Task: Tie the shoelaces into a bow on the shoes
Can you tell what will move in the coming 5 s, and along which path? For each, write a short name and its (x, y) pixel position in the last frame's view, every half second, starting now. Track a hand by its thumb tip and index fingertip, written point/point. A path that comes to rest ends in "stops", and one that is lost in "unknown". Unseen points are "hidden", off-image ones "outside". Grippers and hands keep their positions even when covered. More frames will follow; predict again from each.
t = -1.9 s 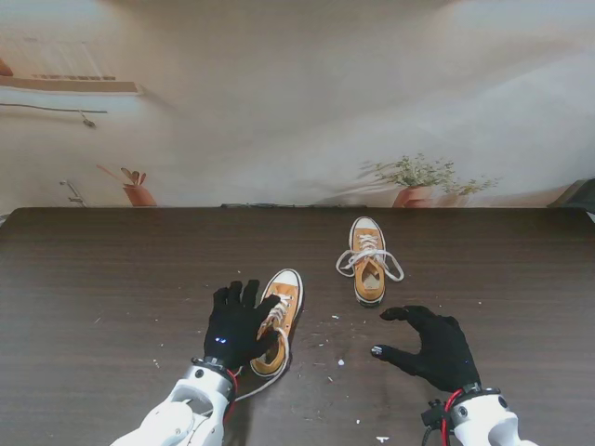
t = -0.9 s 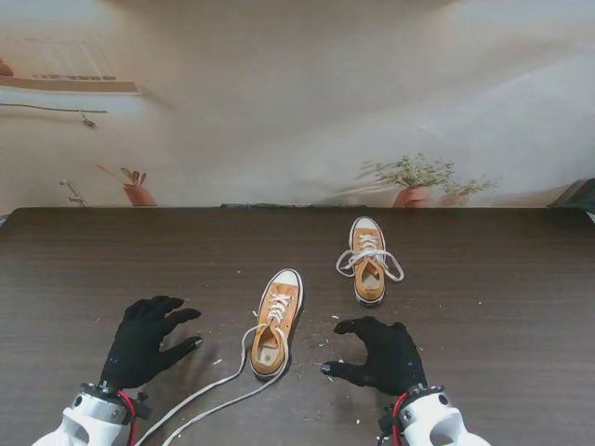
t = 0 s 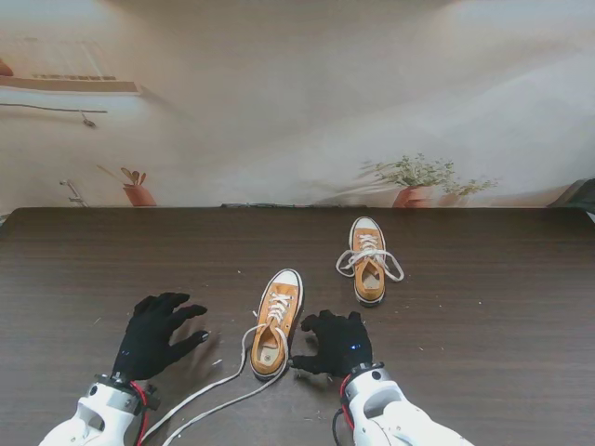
left: (208, 334)/(206, 309) (210, 335)/(209, 311) (212, 334)/(211, 310) (213, 335)/(212, 311) (214, 336)/(213, 311) (215, 336)/(214, 312) (217, 338)/(217, 314) (219, 338)/(219, 314) stops
right: (288, 361)/(301, 327) (291, 352)/(297, 328) (306, 343)/(303, 319) (297, 344)/(298, 321) (288, 344)/(292, 324) (284, 345)/(289, 324) (289, 336)/(294, 315) (290, 329)/(295, 310) (288, 336)/(292, 319) (290, 330)/(294, 314) (296, 323)/(299, 309)

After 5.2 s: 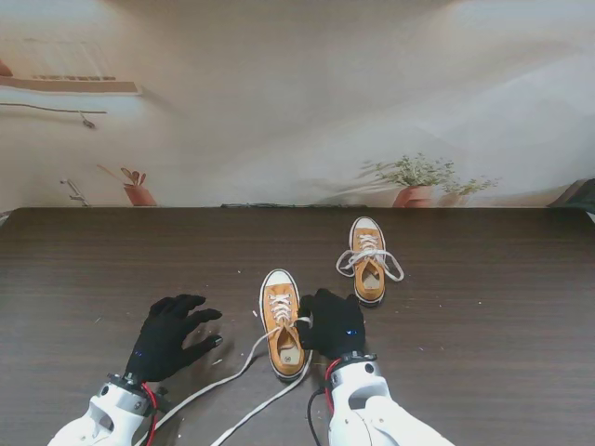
white shoelace: (258, 361) (259, 361) (264, 358) (263, 358) (264, 359) (267, 359) (272, 357) (276, 355) stops
left: (222, 340)/(222, 315) (221, 340)/(221, 315) (221, 341)/(221, 316) (222, 341)/(223, 317) (224, 341)/(224, 317) (225, 343)/(224, 317) (226, 347)/(223, 319) (227, 350)/(222, 320) (247, 350)/(237, 320) (267, 354)/(259, 327) (267, 350)/(261, 330)
right: (297, 322)/(301, 308) (308, 319)/(308, 301) (321, 313)/(319, 296) (308, 313)/(311, 299) (296, 321)/(300, 311) (293, 327)/(297, 318) (298, 333)/(299, 323) (302, 338)/(301, 328) (310, 344)/(308, 333) stops

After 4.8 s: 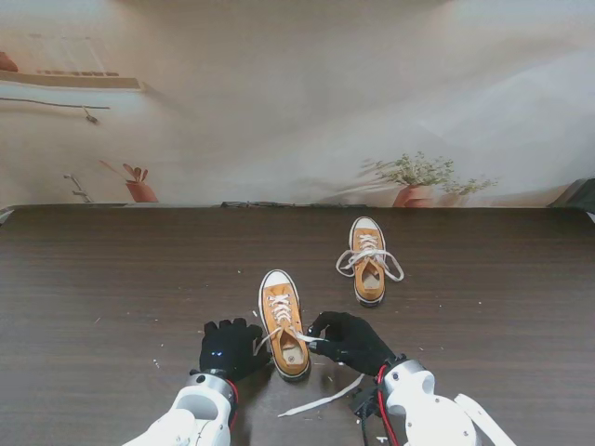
white shoelace: (278, 354) (278, 351) (277, 347) (276, 345) (277, 343) (278, 339) (279, 336) (280, 333) (283, 332) stops
left: (269, 354)/(262, 332) (265, 343)/(259, 326) (254, 324)/(246, 313) (254, 315)/(241, 304) (255, 311)/(242, 298) (256, 314)/(253, 294) (257, 317)/(263, 290) (272, 327)/(283, 298) (287, 325)/(290, 306) (295, 326)/(296, 309) (296, 328)/(293, 313)
right: (310, 346)/(308, 335) (311, 346)/(309, 335) (311, 347)/(309, 336) (308, 349)/(307, 339) (305, 347)/(304, 336) (300, 337)/(298, 327) (295, 328)/(292, 318) (288, 321)/(285, 311) (286, 319)/(283, 310) (286, 318)/(283, 309) (294, 320)/(291, 311)

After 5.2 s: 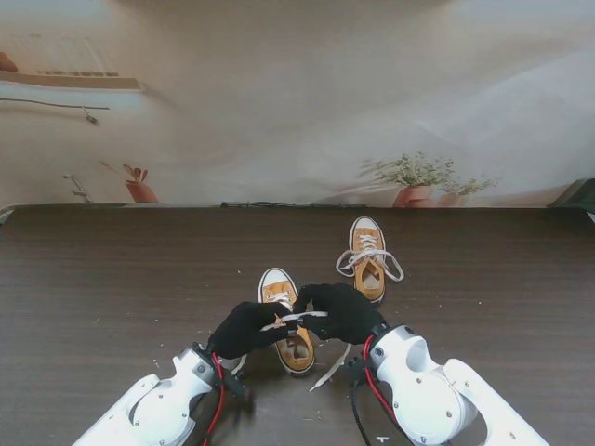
white shoelace: (286, 332) (286, 330) (284, 329) (284, 327) (282, 324) (281, 323) (279, 325) (279, 324) (277, 323) (272, 321) (269, 319)
left: (296, 329)/(291, 314) (289, 326)/(284, 313) (286, 324)/(284, 312) (288, 324)/(284, 312) (288, 327)/(285, 315) (274, 330)/(278, 319) (260, 331)/(265, 316) (254, 331)/(260, 315) (250, 325)/(256, 308) (240, 301)/(246, 285) (240, 291)/(247, 277)
right: (297, 321)/(294, 311) (303, 315)/(292, 320) (307, 316)/(297, 323) (309, 316)/(288, 301) (304, 322)/(284, 282) (303, 322)/(283, 273) (303, 329)/(288, 280) (301, 327)/(292, 283) (297, 322)/(289, 280) (294, 312)/(291, 271) (295, 301)/(291, 271)

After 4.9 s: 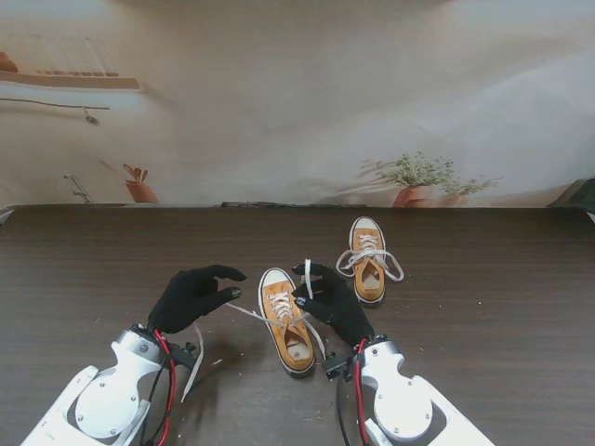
white shoelace: (270, 320) (268, 315) (267, 305) (271, 297) (277, 296) (280, 296) (284, 298) stops
left: (240, 293)/(246, 278) (243, 282)/(249, 268) (253, 254)/(261, 241) (262, 237)/(274, 227) (284, 226)/(299, 219) (312, 217)/(326, 212) (327, 205)/(337, 200) (283, 221)/(291, 202) (261, 262)/(265, 235) (264, 320)/(261, 288) (275, 315)/(271, 291)
right: (296, 301)/(292, 269) (292, 302)/(286, 275) (287, 302)/(278, 275) (284, 297)/(274, 272) (275, 303)/(265, 280) (271, 305)/(264, 287) (272, 303)/(271, 288) (278, 300)/(279, 285) (280, 298)/(282, 283) (279, 299)/(282, 283) (274, 303)/(278, 286)

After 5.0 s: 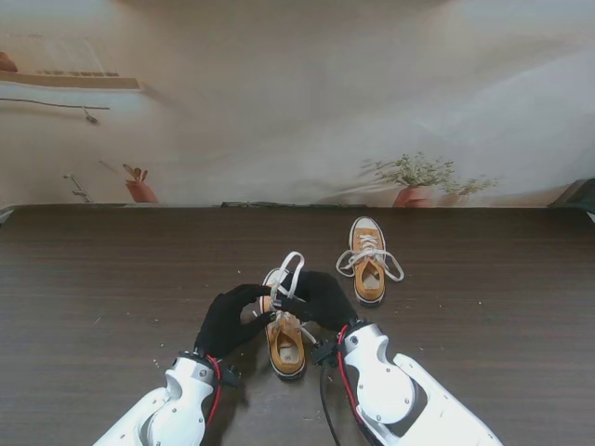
white shoelace: (288, 296) (288, 296) (289, 293) (287, 292) (281, 293) (277, 292) (274, 290) (270, 288) (263, 286) (279, 310) (280, 310)
left: (275, 315)/(271, 291) (274, 302)/(271, 283) (290, 260)/(290, 236) (279, 247)/(281, 218) (243, 250)/(253, 233) (231, 247)/(231, 233) (219, 244)/(222, 231) (213, 237)/(215, 227) (192, 234)/(190, 222) (197, 256)/(199, 239) (241, 320)/(253, 310)

